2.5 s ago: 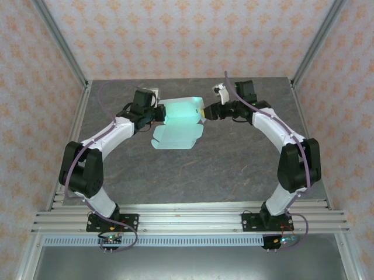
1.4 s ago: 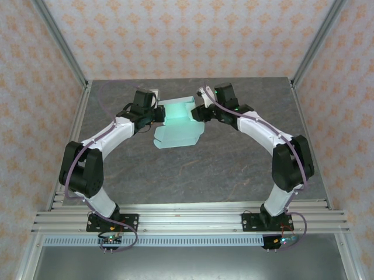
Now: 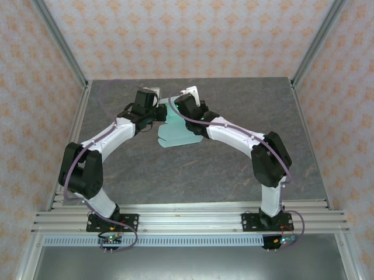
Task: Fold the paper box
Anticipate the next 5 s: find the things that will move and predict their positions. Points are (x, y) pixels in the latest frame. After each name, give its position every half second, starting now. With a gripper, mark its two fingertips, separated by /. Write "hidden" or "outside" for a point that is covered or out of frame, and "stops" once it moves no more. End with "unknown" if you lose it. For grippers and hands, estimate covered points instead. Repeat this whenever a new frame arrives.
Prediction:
robot's right gripper: (196, 104)/(199, 103) (193, 105)/(201, 103) (185, 115)/(199, 110) (192, 115)/(208, 108) (209, 118)/(219, 113) (199, 118)/(205, 115) (195, 114)/(199, 112) (196, 108)/(200, 107) (199, 103)/(200, 103) (200, 105)/(202, 104) (196, 107)/(206, 105)

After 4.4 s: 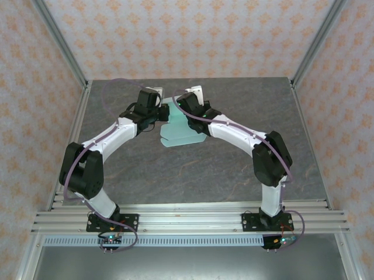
mint green paper box: (182, 121) (183, 121) (182, 124) (177, 132) (170, 147) (173, 147) (175, 146) (175, 146) (175, 145) (178, 141) (184, 138)
robot's left gripper: (166, 110)/(167, 110) (166, 111)/(167, 111) (166, 112)/(167, 112) (164, 117)/(165, 117) (156, 137)/(157, 138) (162, 137)/(166, 140) (171, 123)/(180, 128) (124, 118)/(137, 117) (143, 160)/(152, 156) (155, 149)/(163, 146) (171, 129)/(178, 127)
robot's right gripper: (201, 104)/(202, 104) (197, 106)/(205, 105) (190, 110)/(207, 106) (191, 116)/(210, 111) (200, 129)/(219, 126) (203, 132)/(222, 129) (207, 132)/(226, 129) (202, 134)/(218, 132) (199, 141)/(213, 138) (193, 154)/(207, 151) (209, 137)/(224, 138)

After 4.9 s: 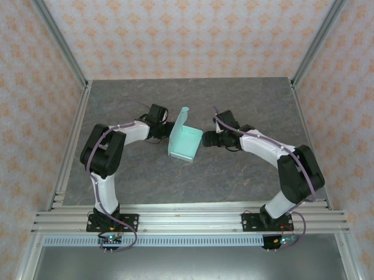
mint green paper box: (184, 138) (184, 138) (180, 140) (175, 141) (174, 141) (199, 128) (200, 127) (200, 127) (200, 127) (198, 126) (198, 125)
robot's left gripper: (167, 133)/(175, 131) (153, 124)/(161, 121) (146, 157)/(155, 154) (149, 165)/(155, 163) (151, 162)/(156, 160) (174, 135)/(179, 134) (165, 129)/(175, 129) (167, 124)/(177, 128) (176, 116)/(183, 120) (178, 118)/(181, 119) (176, 120)/(180, 122)
robot's right gripper: (206, 141)/(220, 140) (205, 131)/(218, 132) (194, 131)/(203, 132) (188, 146)/(197, 146) (196, 142)/(207, 143) (213, 131)/(226, 132) (222, 117)/(235, 113) (217, 117)/(225, 110) (215, 116)/(219, 112) (215, 114)/(216, 113) (215, 114)/(215, 113)

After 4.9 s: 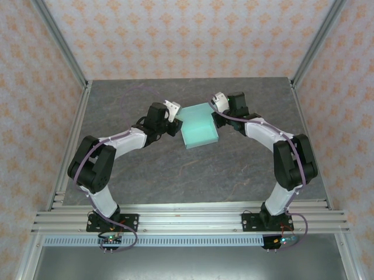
mint green paper box: (198, 125) (198, 124) (196, 123) (194, 123) (193, 126) (191, 132) (189, 137) (188, 140) (187, 139) (186, 138) (184, 137)
robot's left gripper: (176, 119)/(181, 122) (179, 121)/(179, 121) (178, 117)/(178, 117) (176, 118)/(176, 118) (174, 123)/(174, 123) (172, 129)/(172, 129) (170, 133)/(170, 133) (169, 134)/(169, 134) (169, 136)/(169, 136) stops
robot's right gripper: (214, 114)/(214, 113) (216, 114)/(216, 114) (212, 115)/(212, 115) (210, 115)/(210, 115) (208, 117)/(208, 117) (206, 123)/(206, 123) (205, 128)/(205, 128) (204, 132)/(204, 132) (203, 136)/(204, 136) (204, 137)/(207, 138) (201, 139)/(210, 140)

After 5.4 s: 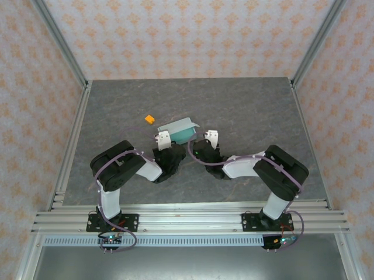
robot's left gripper: (162, 138)/(162, 138) (162, 138)/(162, 138) (161, 138)/(161, 138) (160, 139)/(161, 139) (156, 141)/(163, 140) (155, 147)/(166, 146) (147, 141)/(161, 140) (152, 129)/(165, 127) (154, 140)/(166, 138) (152, 137)/(165, 135) (160, 116)/(174, 116)
robot's right gripper: (199, 143)/(210, 143) (197, 119)/(211, 119) (185, 119)/(198, 118) (186, 125)/(199, 124) (186, 126)/(198, 125) (186, 127)/(198, 126) (185, 127)/(198, 126) (185, 127)/(197, 126) (186, 131)/(198, 130) (187, 130)/(199, 128) (197, 138)/(210, 136)

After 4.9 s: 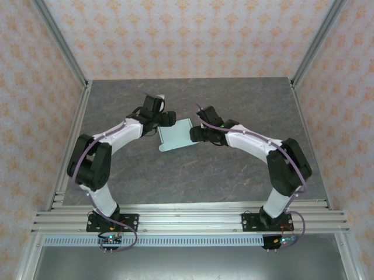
mint green paper box: (177, 135) (177, 135) (184, 141) (184, 141) (184, 141) (182, 139) (184, 137) (185, 135) (186, 134) (191, 132) (190, 132)
robot's left gripper: (158, 117)/(172, 117) (167, 121)/(179, 122) (170, 132)/(181, 132) (168, 132)/(178, 131) (167, 133)/(176, 132) (167, 135)/(173, 134) (169, 135)/(174, 134) (172, 134)/(177, 133) (174, 133)/(178, 132) (179, 137)/(183, 136) (178, 140)/(184, 139)
robot's right gripper: (194, 134)/(207, 132) (200, 142)/(213, 140) (200, 148)/(212, 147) (194, 146)/(200, 149) (193, 143)/(197, 146) (196, 142)/(197, 142) (197, 138)/(197, 138) (198, 134)/(198, 134) (198, 131)/(198, 131) (197, 124)/(197, 124) (195, 124)/(195, 124)

